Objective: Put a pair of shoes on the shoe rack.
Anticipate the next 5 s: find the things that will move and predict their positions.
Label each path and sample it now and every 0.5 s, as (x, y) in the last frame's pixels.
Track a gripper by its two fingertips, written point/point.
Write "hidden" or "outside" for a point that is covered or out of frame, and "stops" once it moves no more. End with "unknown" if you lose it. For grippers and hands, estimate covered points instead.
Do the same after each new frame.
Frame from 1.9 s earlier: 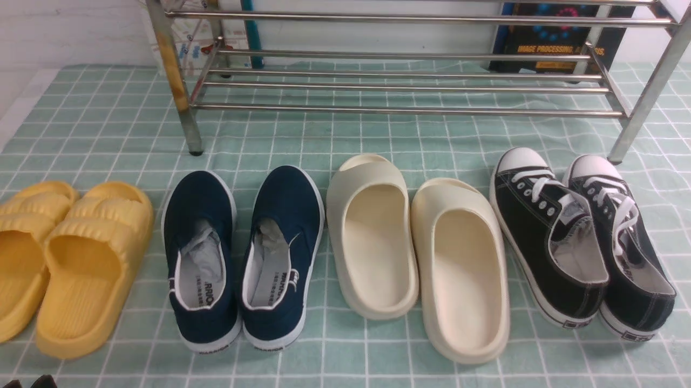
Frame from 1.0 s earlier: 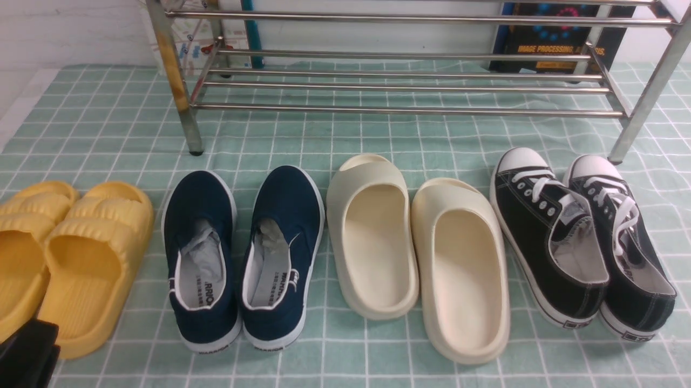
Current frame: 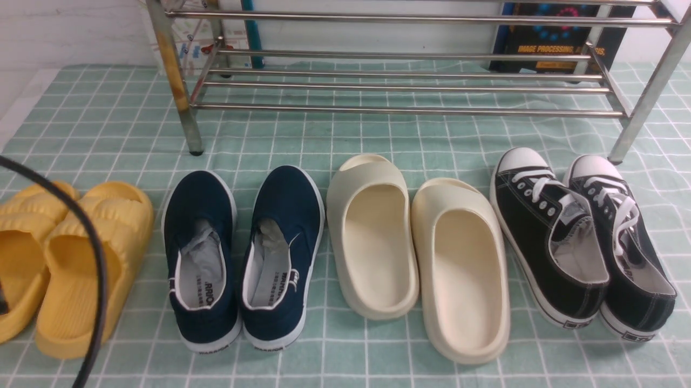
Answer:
navy canvas shoe: (202, 261) (202, 261) (203, 262) (216, 215) (233, 157) (249, 99) (260, 82) (263, 88) (264, 88) (265, 88) (267, 78)
robot's left gripper: outside (123, 286)/(132, 284) (169, 305)/(208, 296) (165, 256)/(167, 256) (202, 169)/(204, 168) (233, 121)/(234, 121) (245, 105)/(247, 105) (245, 94)/(256, 91) (209, 52)/(228, 49) (256, 161)/(258, 161) (277, 126)/(278, 125)

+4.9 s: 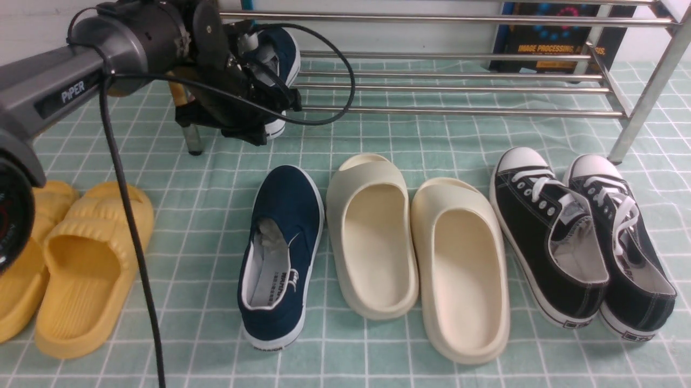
navy canvas shoe: (281, 257) (281, 257) (281, 257) (281, 257) (281, 257) (281, 257) (278, 258) (275, 257) (284, 227) (326, 119) (331, 83)
robot's left gripper: (274, 135)/(276, 135) (277, 113)/(280, 113) (236, 74)/(267, 70) (177, 100)/(217, 95) (229, 269)/(260, 265) (251, 289)/(274, 290) (230, 296)/(254, 299) (241, 307)/(264, 309) (248, 270)/(250, 270) (301, 158)/(302, 158) (317, 104)/(318, 104)

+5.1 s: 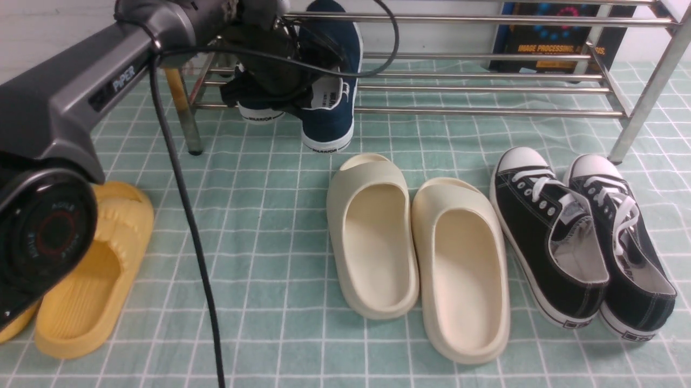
robot's left gripper: (322, 106)/(323, 105) (331, 92)/(332, 92) (326, 82)/(339, 76) (300, 22)/(317, 18) (359, 133)/(359, 133) (359, 99)/(359, 99) outside outside outside outside outside

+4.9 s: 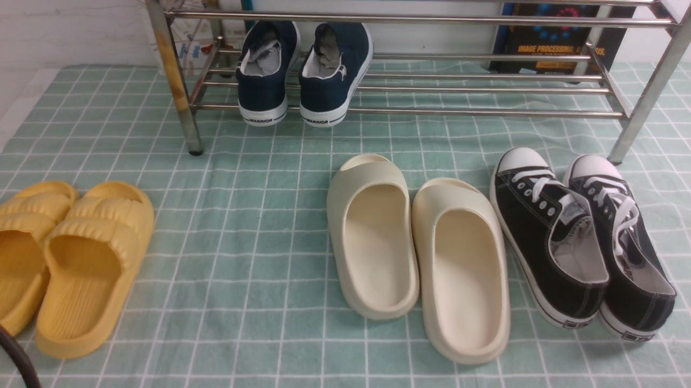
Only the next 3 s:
robot's left gripper: outside outside (12, 380)/(12, 380) outside stops

